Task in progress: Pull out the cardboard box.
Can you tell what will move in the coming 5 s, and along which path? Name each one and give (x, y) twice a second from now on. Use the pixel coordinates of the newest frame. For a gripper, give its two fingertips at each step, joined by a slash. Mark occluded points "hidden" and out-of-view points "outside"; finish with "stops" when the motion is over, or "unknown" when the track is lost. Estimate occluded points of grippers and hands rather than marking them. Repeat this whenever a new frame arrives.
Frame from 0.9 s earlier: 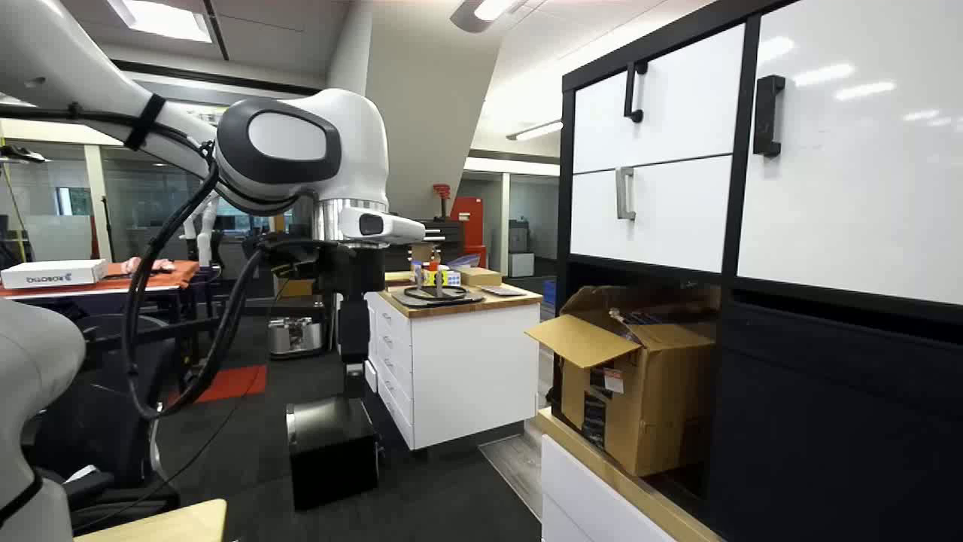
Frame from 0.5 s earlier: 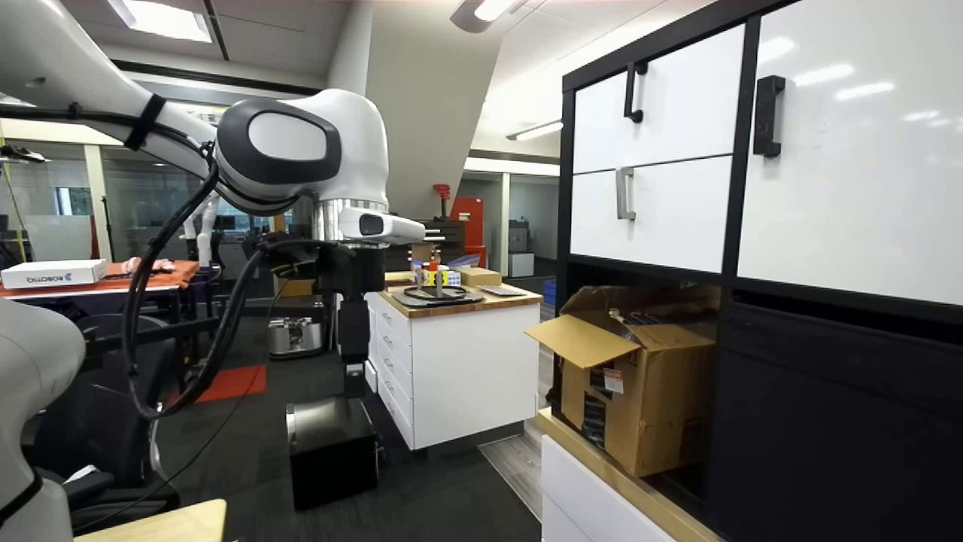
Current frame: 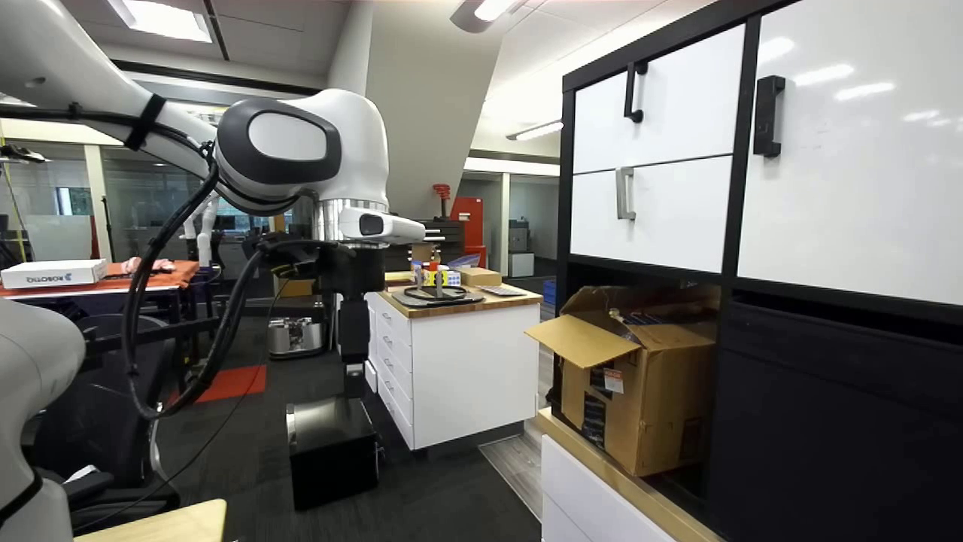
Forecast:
gripper: (358, 395)/(356, 380) (381, 395)/(374, 380) (435, 384)/(416, 369) (479, 367)/(446, 359) (498, 352)/(461, 348) (498, 352)/(461, 348) (507, 339)/(469, 338) (530, 332)/(489, 336) (564, 320)/(521, 332) (579, 314)/(539, 332) (593, 313)/(555, 333)

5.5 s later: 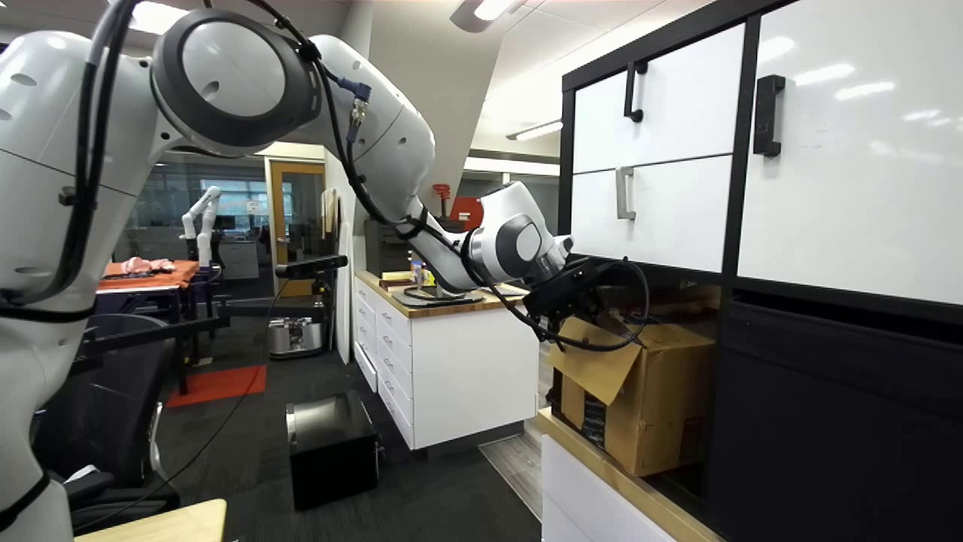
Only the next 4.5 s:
brown cardboard box: (635, 378) (636, 379) (636, 380) (633, 386) (625, 394) (616, 401) (606, 408) stops
gripper: (595, 331)/(562, 348) (589, 340)/(574, 347) (583, 343)/(575, 347) (575, 349)/(567, 353) (557, 355)/(548, 359) (538, 363)/(529, 367) (528, 368)/(516, 373) (539, 335)/(505, 350) (538, 318)/(490, 333) (525, 317)/(475, 321)

